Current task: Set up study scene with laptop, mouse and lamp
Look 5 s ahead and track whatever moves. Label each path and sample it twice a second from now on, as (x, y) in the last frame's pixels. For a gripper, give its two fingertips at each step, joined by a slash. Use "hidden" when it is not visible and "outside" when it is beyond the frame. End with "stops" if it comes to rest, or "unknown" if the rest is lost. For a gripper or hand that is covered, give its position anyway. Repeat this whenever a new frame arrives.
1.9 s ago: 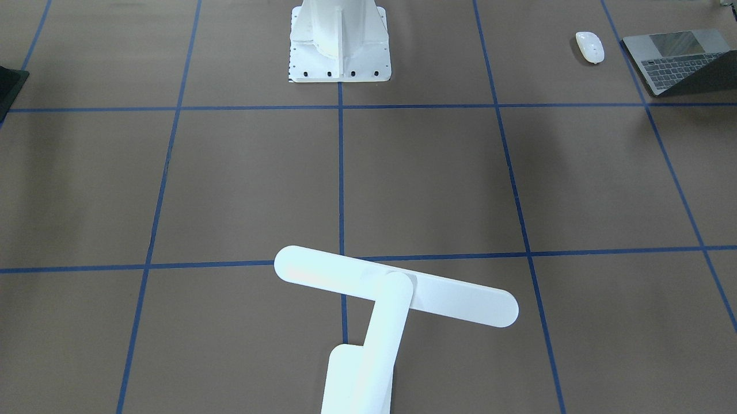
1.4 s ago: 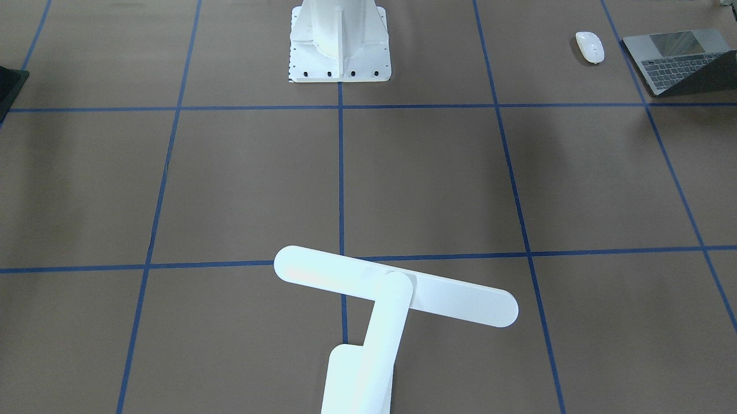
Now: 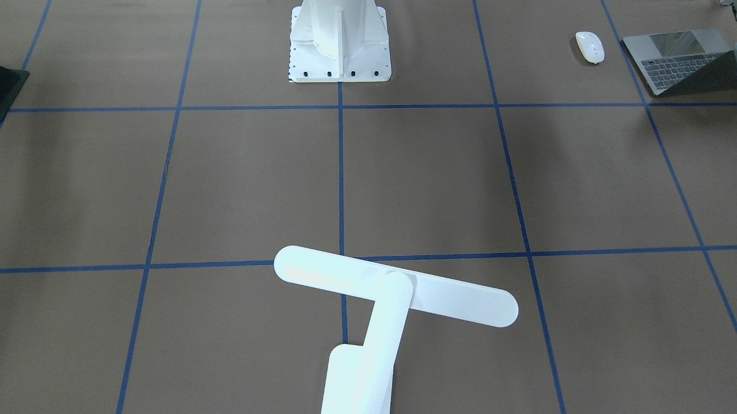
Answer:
grey laptop: (691, 66) (691, 66) (691, 66) (691, 66) (691, 66) (691, 66) (691, 66) (691, 65) (692, 65) (693, 66) (703, 86)
robot's right gripper: outside outside outside outside outside outside outside outside (4, 170)/outside stops

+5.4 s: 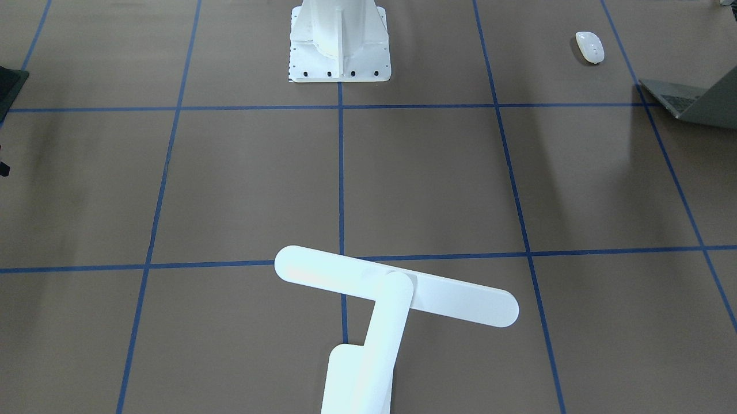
grey laptop: (712, 102) (666, 130) (620, 157) (565, 180) (488, 194) (411, 207) (407, 223) (414, 239) (412, 242) (410, 245) (408, 247)
robot's left gripper: outside outside (733, 161)/(733, 163) (567, 147)/(568, 150) (449, 148)/(450, 151) (408, 198)/(408, 200) (420, 229)/(421, 232) (426, 251)/(426, 253) (427, 261)/(427, 263) (428, 264)/(428, 267) (426, 262)/(428, 271)
robot's right gripper: (7, 177)/outside (4, 182)/outside outside outside outside outside outside outside stops

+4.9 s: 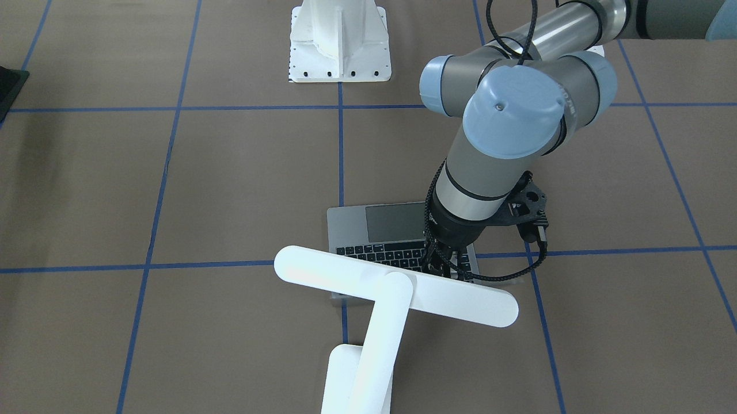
robot's left gripper: (428, 264)/(428, 269) (428, 245)/(431, 274) (474, 194)/(470, 219) (515, 158)/(502, 178) (553, 134)/(528, 150) (562, 129)/(535, 144) (566, 126)/(539, 141) stops

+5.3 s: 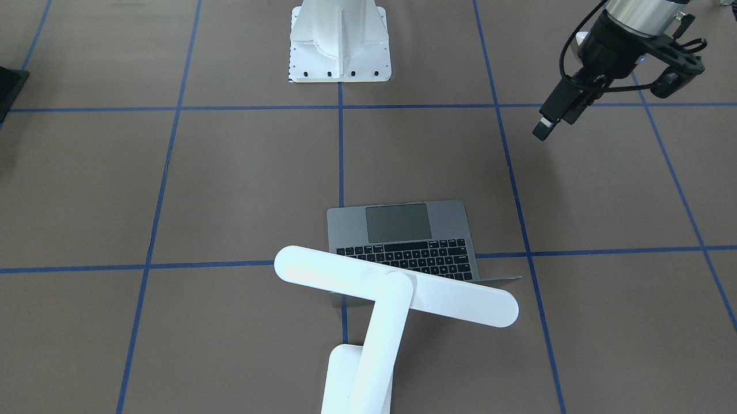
black mouse pad: (7, 89) (7, 89) (7, 88) (7, 88) (8, 87) (11, 95) (19, 118) (26, 141) (40, 163) (68, 183) (103, 203)
robot's right gripper: outside outside outside outside outside outside (0, 111)/(0, 111) (16, 134)/(16, 135) (29, 160)/(29, 160) (57, 184)/(57, 184) (95, 209)/(95, 209)

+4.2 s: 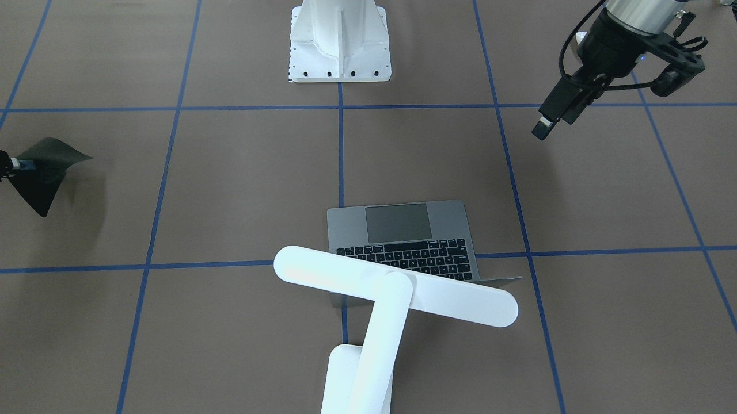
black mouse pad: (46, 171) (82, 191) (122, 208) (171, 220) (213, 223) (223, 225) (229, 227) (233, 230) stops
robot's left gripper: (565, 123)/(538, 137) (566, 124)/(539, 138) (567, 124)/(540, 139) (567, 124)/(540, 139) (566, 125)/(539, 139) (566, 125)/(539, 140) (566, 126)/(539, 141) (566, 126)/(540, 140) (568, 125)/(541, 140) (579, 124)/(551, 139) (612, 120)/(576, 126)
robot's right gripper: (37, 170)/(37, 170) (69, 192)/(69, 192) (114, 218)/(114, 218) (169, 228)/(169, 228) (215, 237)/(215, 237) (242, 241)/(238, 244) (257, 255)/(248, 261) (239, 269)/(231, 275) (171, 261)/(161, 263) (65, 235)/(42, 240) outside

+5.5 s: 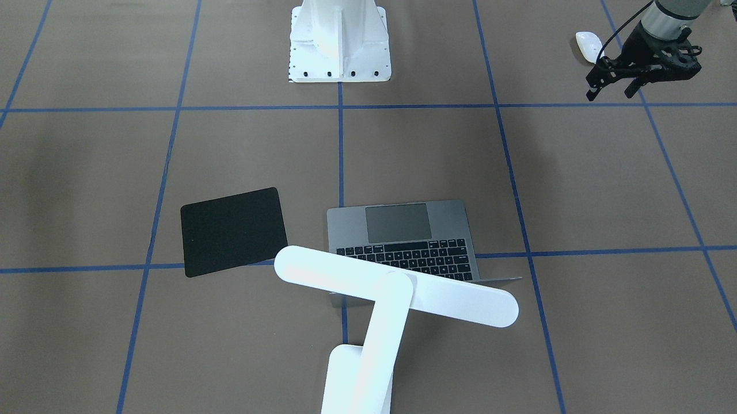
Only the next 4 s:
robot's left gripper: (626, 97)/(590, 100) (629, 86)/(596, 85) (639, 75)/(606, 74) (627, 76)/(595, 77) (623, 67)/(592, 70) (609, 66)/(579, 69) (607, 57)/(577, 60) (609, 50)/(580, 57) (604, 49)/(575, 55)

